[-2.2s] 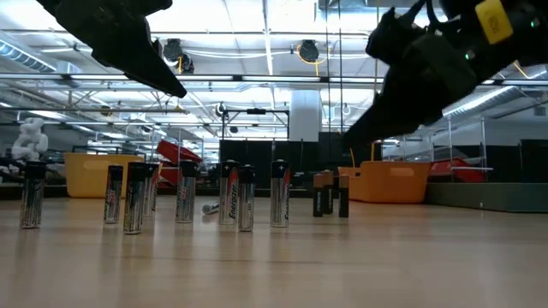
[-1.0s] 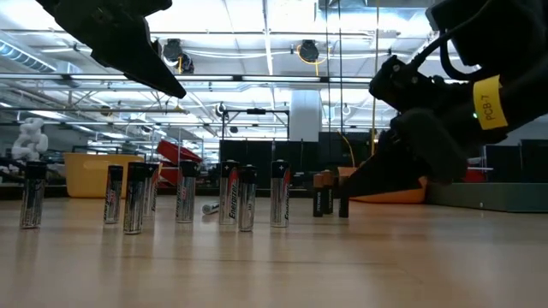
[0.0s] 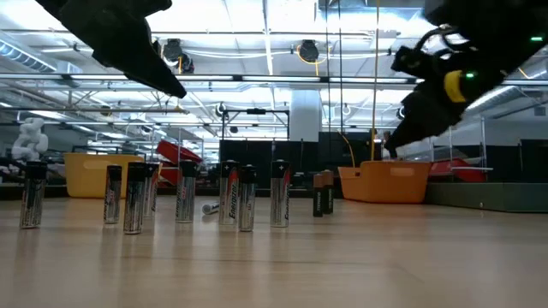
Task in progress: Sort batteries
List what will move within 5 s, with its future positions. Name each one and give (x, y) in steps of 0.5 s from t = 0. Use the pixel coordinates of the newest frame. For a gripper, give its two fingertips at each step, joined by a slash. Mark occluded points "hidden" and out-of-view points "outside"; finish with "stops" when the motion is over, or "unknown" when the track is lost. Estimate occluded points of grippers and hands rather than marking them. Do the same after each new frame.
silver Energizer battery: (149, 189) (149, 189) (149, 189) (149, 189) (149, 189) (149, 189) (150, 187) (144, 126) hidden hidden hidden
robot's left gripper: (187, 95)/(184, 91) (191, 90)/(191, 87) (178, 86)/(173, 77) (142, 99)/(132, 92) (152, 149)/(137, 145) (168, 175)/(155, 177) (168, 182)/(165, 183) (160, 111)/(162, 112) (128, 117)/(136, 125) (163, 113)/(159, 103) (67, 142)/(33, 119)
robot's right gripper: (388, 144)/(388, 144) (376, 143)/(379, 143) (347, 110)/(354, 111) (334, 92)/(340, 98) (329, 125)/(336, 127) (331, 126)/(337, 128) (332, 128)/(339, 130) (334, 132)/(341, 133) (335, 133)/(341, 134) (336, 135)/(343, 136) (339, 135)/(346, 136)

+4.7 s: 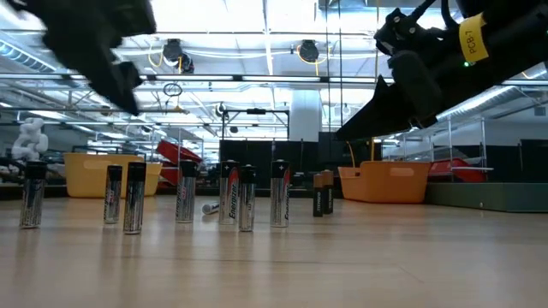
silver Energizer battery: (33, 195) (33, 195) (33, 195) (33, 195) (33, 195) (33, 195) (33, 195) (33, 195) (52, 186) (113, 167) (179, 154)
robot's left gripper: (137, 117)/(122, 101) (28, 146)/outside (21, 180)/outside (57, 175)/(30, 174) (72, 170)/(53, 170) (60, 173)/(37, 172) (59, 194)/(35, 199) (60, 193)/(38, 198) (38, 199)/(32, 200) (138, 171)/(137, 174) (174, 143)/(175, 144)

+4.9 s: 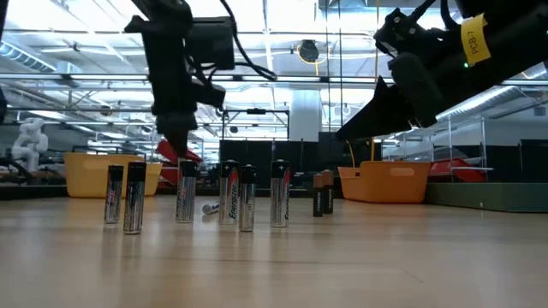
silver Energizer battery: (113, 194) (113, 194) (113, 194) (113, 194) (113, 194) (111, 195) (119, 153) hidden hidden hidden hidden
robot's left gripper: (182, 153)/(182, 154) (128, 130)/(131, 135) (164, 123)/(165, 125) (91, 151)/(72, 143) (128, 187)/(118, 191) (139, 209)/(131, 215) (133, 196)/(131, 197) (151, 125)/(151, 126) (132, 130)/(138, 134) (177, 112)/(176, 102) (173, 92)/(161, 69)

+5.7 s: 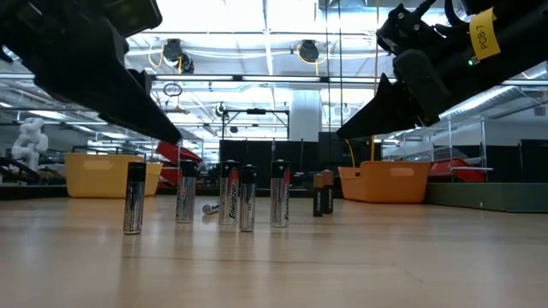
silver Energizer battery: (186, 192) (186, 192) (186, 191) (188, 191) (158, 159) (127, 127) hidden hidden hidden hidden hidden
robot's left gripper: (180, 140)/(170, 131) (190, 164)/(185, 164) (201, 187)/(200, 193) (204, 193)/(204, 194) (171, 139)/(171, 139) (131, 134)/(134, 135) (137, 144)/(148, 149) (163, 113)/(155, 98) (139, 122)/(111, 107) (162, 137)/(134, 127) (177, 201)/(163, 209)

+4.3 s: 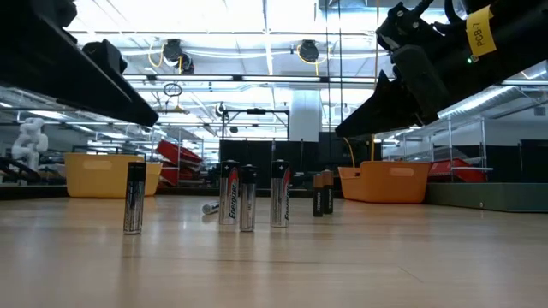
silver Energizer battery: (134, 198) (134, 198) (130, 196) (122, 133) hidden hidden hidden hidden hidden hidden hidden
black and copper battery: (327, 192) (327, 192) (327, 192) (327, 192) (327, 192) (327, 192) (327, 192) (327, 192) (333, 171) (353, 151) (366, 151)
black and copper battery: (318, 195) (318, 195) (318, 195) (318, 195) (318, 195) (318, 195) (318, 195) (318, 195) (307, 206) (301, 214) (301, 214)
robot's left gripper: (156, 120)/(127, 106) (169, 191)/(145, 198) (168, 202)/(166, 203) (141, 136)/(143, 135) (135, 129)/(138, 129) (121, 140)/(135, 140) (180, 90)/(186, 87) (178, 95)/(182, 90) (176, 93)/(179, 88) (176, 107)/(180, 104) (176, 116)/(180, 113)
robot's right gripper: (338, 132)/(344, 133) (338, 132)/(344, 133) (338, 132)/(344, 133) (337, 131)/(343, 132) (337, 132)/(343, 132) (337, 133)/(343, 133) (340, 129)/(340, 130) (310, 181)/(315, 177) (311, 199)/(312, 198) (343, 133)/(344, 133) (358, 152)/(366, 152)

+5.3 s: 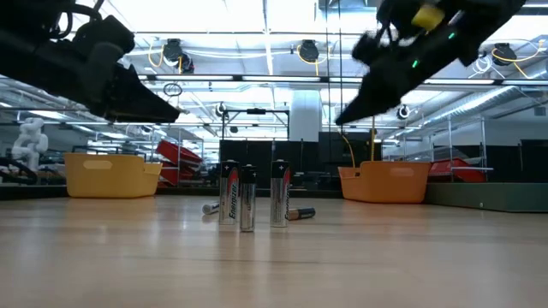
black and copper battery: (301, 214) (301, 214) (301, 214) (302, 213) (368, 185) hidden hidden hidden hidden hidden hidden
robot's left gripper: (176, 118)/(178, 113) (180, 118)/(184, 113) (182, 118)/(186, 114) (182, 119)/(185, 115) (181, 118)/(184, 115) (181, 117)/(184, 113) (181, 117)/(184, 113) (182, 118)/(180, 113) (195, 94)/(181, 80) (197, 120)/(187, 109) (213, 125)/(211, 119)
robot's right gripper: (335, 119)/(334, 122) (323, 153)/(316, 157) (293, 203)/(286, 202) (306, 237)/(306, 236) (362, 183)/(362, 183) (376, 128)/(377, 127) (372, 126)/(378, 125) (351, 85)/(346, 98) (351, 130)/(348, 139) (422, 126)/(427, 129) (395, 132)/(404, 132)

